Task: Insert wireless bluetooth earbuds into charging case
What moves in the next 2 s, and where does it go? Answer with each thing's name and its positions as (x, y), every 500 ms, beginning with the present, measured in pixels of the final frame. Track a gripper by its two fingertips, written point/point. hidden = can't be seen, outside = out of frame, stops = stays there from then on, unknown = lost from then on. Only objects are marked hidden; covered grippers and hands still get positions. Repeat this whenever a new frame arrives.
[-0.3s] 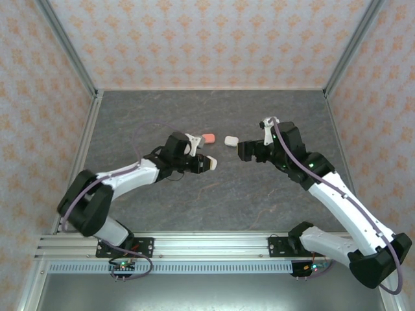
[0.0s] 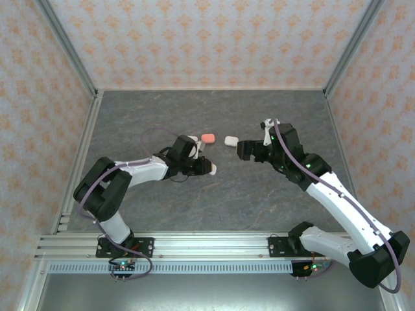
robot's left gripper: (210, 168)/(212, 168) (198, 164)/(212, 161) (143, 134)/(164, 130) (122, 153)/(144, 150) (126, 149)/(147, 147)
robot's right gripper: (239, 148)/(262, 142) (248, 145)/(271, 142) (281, 155)/(305, 159) (278, 147)/(301, 149) (279, 144)/(301, 145)

